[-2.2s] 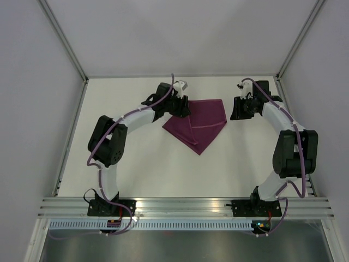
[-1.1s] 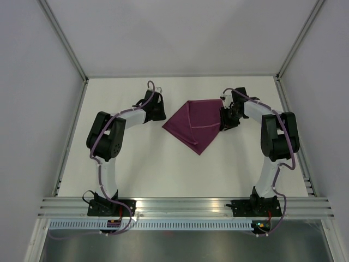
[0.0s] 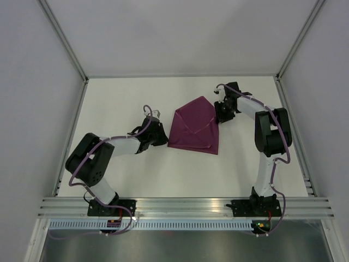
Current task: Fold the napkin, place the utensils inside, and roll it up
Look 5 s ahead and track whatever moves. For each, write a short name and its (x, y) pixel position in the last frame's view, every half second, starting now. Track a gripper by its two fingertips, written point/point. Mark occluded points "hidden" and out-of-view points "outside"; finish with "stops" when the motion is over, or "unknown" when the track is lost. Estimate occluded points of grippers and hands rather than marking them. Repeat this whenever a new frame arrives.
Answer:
robot's left gripper: (166, 140)/(168, 140) (165, 129)/(168, 129) (164, 123)/(169, 123) (162, 117)/(167, 117) (153, 117)/(159, 116) (149, 116)/(156, 116) (149, 116)/(156, 116) (151, 118)/(157, 118) (152, 119)/(158, 119) (154, 121)/(160, 120) (156, 121)/(163, 121)
robot's right gripper: (218, 123)/(222, 122) (226, 125)/(231, 124) (233, 120)/(238, 118) (220, 123)/(226, 119) (201, 143)/(205, 136) (196, 148)/(198, 140) (194, 150)/(196, 142) (193, 151)/(195, 143) (193, 151)/(195, 143) (192, 149)/(194, 141) (192, 147)/(194, 140)

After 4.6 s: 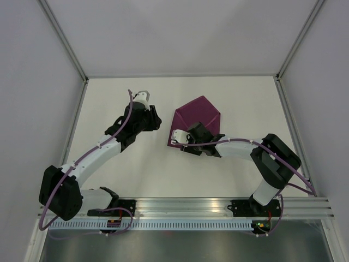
purple cloth napkin: (195, 127) (196, 126) (196, 126) (198, 127) (202, 132) (210, 143) (213, 145) (215, 146) (216, 147) (207, 145) (202, 142)
robot's left gripper: (154, 121)/(161, 121) (157, 122)/(163, 122) (158, 122)/(164, 122) (160, 132)/(165, 133) (175, 139)/(181, 143) (193, 144)/(199, 153) (198, 152)/(203, 163) (201, 158)/(205, 169) (203, 160)/(206, 166) (206, 166)/(206, 166) (206, 162)/(206, 162)
robot's right gripper: (192, 149)/(194, 141) (192, 147)/(193, 140) (193, 145)/(193, 143) (197, 147)/(197, 146) (200, 153)/(200, 152) (206, 163)/(206, 162) (207, 164)/(207, 164) (207, 164)/(207, 164) (207, 165)/(208, 165) (208, 164)/(208, 163) (209, 155)/(211, 152)

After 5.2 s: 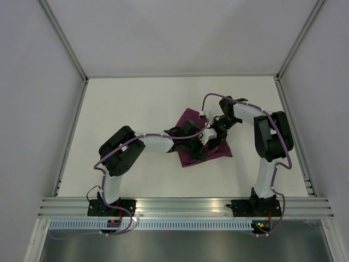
purple cloth napkin: (201, 140) (204, 142) (198, 140) (195, 140) (193, 140) (191, 140) (190, 140) (190, 140) (193, 143) (198, 146) (201, 148)
robot's left gripper: (205, 160)/(205, 160) (204, 162)/(204, 162) (201, 160)/(201, 160) (199, 160)/(199, 160) (198, 161)/(198, 161) (197, 161)/(197, 161) (195, 160)/(195, 160) (194, 158)/(196, 158) (182, 145)/(188, 146) (171, 135)/(178, 137) (191, 149)/(198, 156)
robot's right gripper: (210, 148)/(213, 144) (219, 144)/(223, 137) (219, 138)/(223, 131) (213, 155)/(214, 146) (204, 162)/(203, 152) (200, 161)/(199, 154) (199, 160)/(198, 157) (199, 159)/(198, 157) (200, 159)/(199, 158) (205, 168)/(205, 167) (206, 168)/(206, 167)

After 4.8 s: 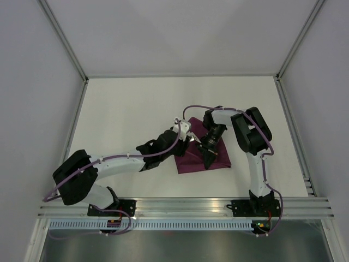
robot's left gripper: (181, 141)/(188, 145) (198, 159)/(203, 169) (201, 162)/(205, 174) (203, 164)/(205, 173) (205, 168)/(205, 168) (206, 166)/(206, 166) (204, 165)/(204, 165) (200, 164)/(200, 164) (198, 166)/(198, 166) stops
robot's right gripper: (206, 168)/(205, 167) (206, 168)/(206, 167) (206, 168)/(206, 167) (206, 168)/(206, 167) (206, 168)/(206, 167) (207, 166)/(207, 163) (206, 143)/(207, 138) (215, 149)/(216, 140) (207, 164)/(206, 154) (201, 169)/(199, 161) (200, 166)/(199, 163)

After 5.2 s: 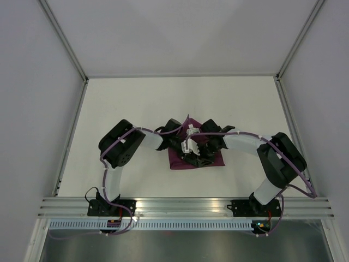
robot's left gripper: (196, 165)/(198, 166) (185, 153)/(190, 154) (172, 137)/(178, 141) (190, 156)/(195, 164) (201, 161)/(204, 170) (202, 164)/(202, 164) (203, 162)/(203, 162) (204, 162)/(204, 162) (203, 161)/(203, 161) (203, 163)/(203, 163) (202, 164)/(202, 164)
robot's right gripper: (199, 166)/(199, 163) (198, 163)/(197, 161) (202, 165)/(202, 164) (203, 166)/(202, 165) (203, 165)/(203, 165) (203, 165)/(203, 164) (204, 164)/(204, 161) (207, 148)/(207, 143) (215, 155)/(216, 147) (208, 166)/(209, 155) (206, 166)/(206, 158)

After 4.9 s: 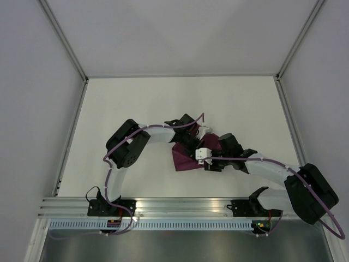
purple cloth napkin: (198, 150) (198, 148) (199, 147) (201, 147) (205, 152) (206, 153) (206, 151) (205, 149) (204, 149) stops
robot's left gripper: (202, 164)/(202, 164) (200, 162)/(202, 163) (190, 147)/(195, 148) (186, 143)/(192, 148) (199, 159)/(202, 169) (204, 165)/(204, 167) (205, 165)/(205, 165) (206, 162)/(206, 162) (205, 162)/(205, 162) (205, 165)/(205, 165) (204, 165)/(204, 165)
robot's right gripper: (207, 167)/(206, 158) (204, 163)/(204, 160) (206, 160)/(206, 158) (207, 161)/(207, 159) (209, 167)/(209, 165) (210, 167)/(210, 166) (212, 165)/(211, 160) (215, 144)/(217, 134) (214, 161)/(216, 149) (209, 166)/(209, 152) (208, 166)/(208, 158)

